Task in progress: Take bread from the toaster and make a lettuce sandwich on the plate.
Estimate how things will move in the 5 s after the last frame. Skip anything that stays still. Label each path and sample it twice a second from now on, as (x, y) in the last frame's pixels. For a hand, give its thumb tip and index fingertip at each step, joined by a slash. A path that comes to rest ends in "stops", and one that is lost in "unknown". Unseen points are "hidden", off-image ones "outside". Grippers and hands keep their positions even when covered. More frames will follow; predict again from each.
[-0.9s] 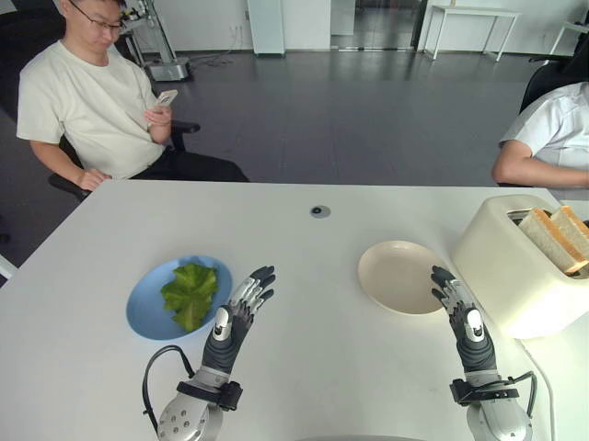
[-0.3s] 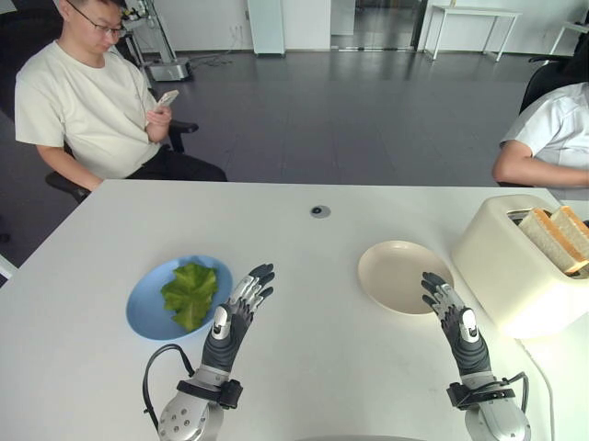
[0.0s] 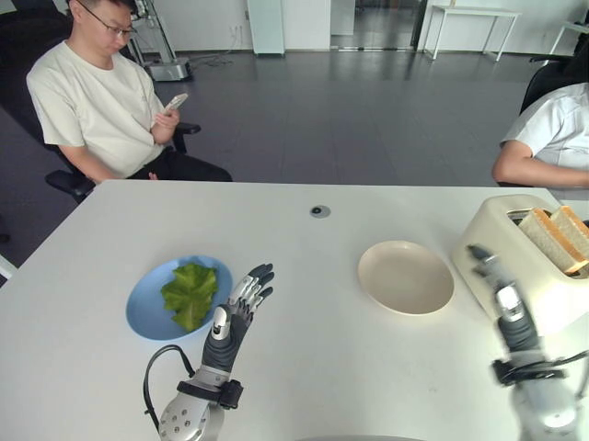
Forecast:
white bread slice: (576, 238) (576, 238) (575, 236) (572, 226) (503, 185) (433, 242) (402, 279) stops
green lettuce leaf: (190, 294) (190, 294) (190, 294) (190, 294) (190, 294) (190, 294) (190, 294) (190, 294) (188, 297) (184, 302) (227, 259)
left robot hand: (221, 308)/(271, 266) (220, 310)/(268, 266) (218, 312)/(266, 266) (219, 312)/(266, 267) (222, 311)/(270, 265) (224, 311)/(271, 265) (222, 311)/(270, 265) (203, 291)/(212, 250) (184, 281)/(174, 254) (171, 287)/(174, 277) (211, 251)/(213, 226)
right robot hand: (504, 289)/(469, 246) (575, 242)/(586, 223) outside outside (512, 166)/(522, 144) (453, 234)/(460, 215) (438, 252)/(442, 227) (444, 261)/(440, 227) (438, 277)/(430, 238) (432, 281)/(424, 241) (430, 279)/(423, 238)

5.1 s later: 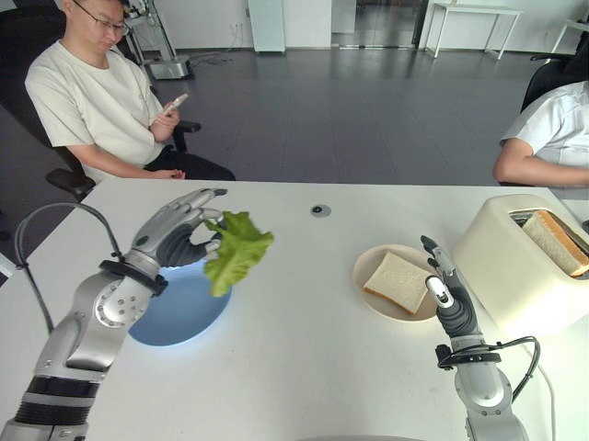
white bread slice: (399, 282) (399, 282) (399, 282) (399, 282) (399, 282) (399, 282) (399, 282) (399, 282) (399, 283) (398, 284) (400, 254)
white bread slice: (554, 244) (558, 243) (557, 243) (556, 243) (558, 243) (533, 222) (424, 223) (398, 274) (396, 275) (393, 276) (396, 247)
green lettuce leaf: (236, 250) (390, 253) (411, 278) (411, 279) (411, 279) (411, 279) (411, 280) (411, 282) (411, 282) (411, 282) (414, 253)
beige plate: (401, 283) (401, 283) (401, 283) (401, 283) (401, 283) (401, 283) (401, 283) (401, 283) (401, 283) (400, 283) (403, 254)
left robot hand: (219, 243)/(221, 216) (380, 242)/(383, 215) (401, 262)/(397, 223) (304, 226)/(325, 193) (243, 251)/(277, 218) (245, 257)/(277, 222) (240, 274)/(281, 230) (252, 285)/(290, 242) (309, 316)/(334, 283) (367, 348)/(379, 325) (392, 308)/(397, 293)
right robot hand: (430, 278)/(422, 237) (460, 259)/(452, 208) (494, 243)/(492, 191) (558, 231)/(582, 197) (561, 260)/(583, 238) (549, 228)/(559, 214) (445, 216)/(448, 193) (416, 270)/(417, 256) (413, 309)/(413, 291) (411, 347)/(408, 327) (397, 307)/(398, 291)

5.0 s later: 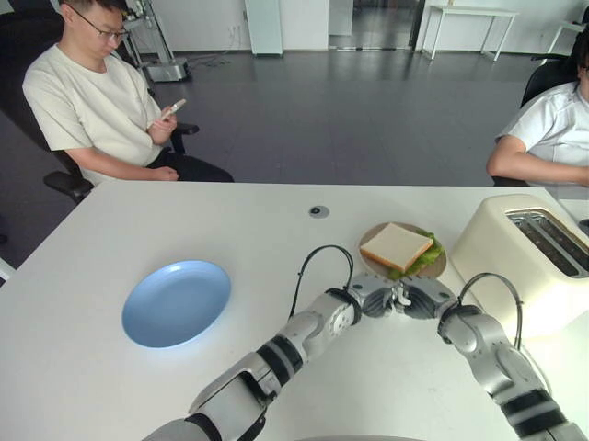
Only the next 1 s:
white bread slice: (400, 254) (399, 220) (399, 227)
white bread slice: (396, 247) (396, 213) (395, 219)
green lettuce leaf: (414, 253) (410, 220) (408, 229)
beige plate: (403, 254) (400, 220) (399, 227)
left robot hand: (392, 308)/(397, 293) (369, 256)/(372, 243) (259, 289)/(281, 249)
right robot hand: (397, 307)/(398, 291) (374, 259)/(375, 243) (447, 302)/(426, 257)

